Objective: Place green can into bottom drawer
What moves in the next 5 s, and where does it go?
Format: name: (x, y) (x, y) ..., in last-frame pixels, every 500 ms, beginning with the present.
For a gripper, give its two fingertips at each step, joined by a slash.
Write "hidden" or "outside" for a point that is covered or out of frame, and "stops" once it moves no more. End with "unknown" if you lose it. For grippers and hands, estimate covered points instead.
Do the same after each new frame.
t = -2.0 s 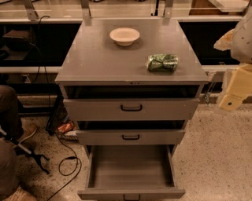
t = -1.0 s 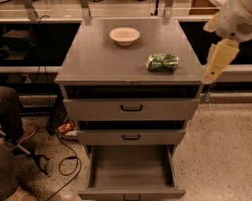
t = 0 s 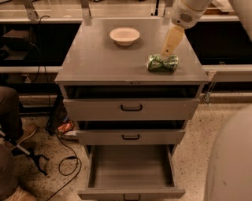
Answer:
green can: (162, 63) (162, 63) (162, 63) (162, 64) (164, 65) (169, 65) (182, 63) (183, 74) (181, 88) (174, 120) (163, 147)
robot gripper: (163, 58)/(164, 48) (157, 64)/(159, 53) (152, 70)/(155, 58) (149, 74)/(151, 62) (149, 73)/(151, 62) (153, 73)/(155, 61) (164, 72)/(165, 59) (162, 82)/(164, 68) (161, 94)/(163, 79) (155, 123)/(158, 111) (146, 146)/(150, 136)

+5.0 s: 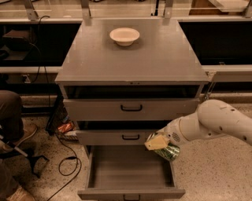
green can: (163, 147) (160, 152) (151, 163) (148, 165) (144, 168) (141, 169) (139, 166) (136, 168) (133, 171) (130, 173) (129, 174)
robot gripper: (146, 146)/(150, 136) (143, 150)/(148, 141) (136, 160)/(140, 152) (133, 162)/(137, 154) (131, 163)/(135, 157) (129, 164)/(132, 158) (128, 162)/(132, 156) (126, 163)/(129, 158) (123, 166)/(127, 162) (121, 168)/(124, 164) (119, 170)/(123, 166)

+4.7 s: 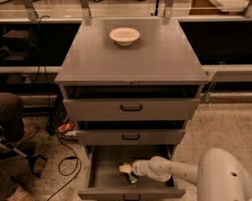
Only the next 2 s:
robot gripper: (120, 169)/(124, 165) (119, 170)/(123, 166) (116, 171)/(121, 167) (116, 170)/(121, 166) (123, 164)/(127, 161)

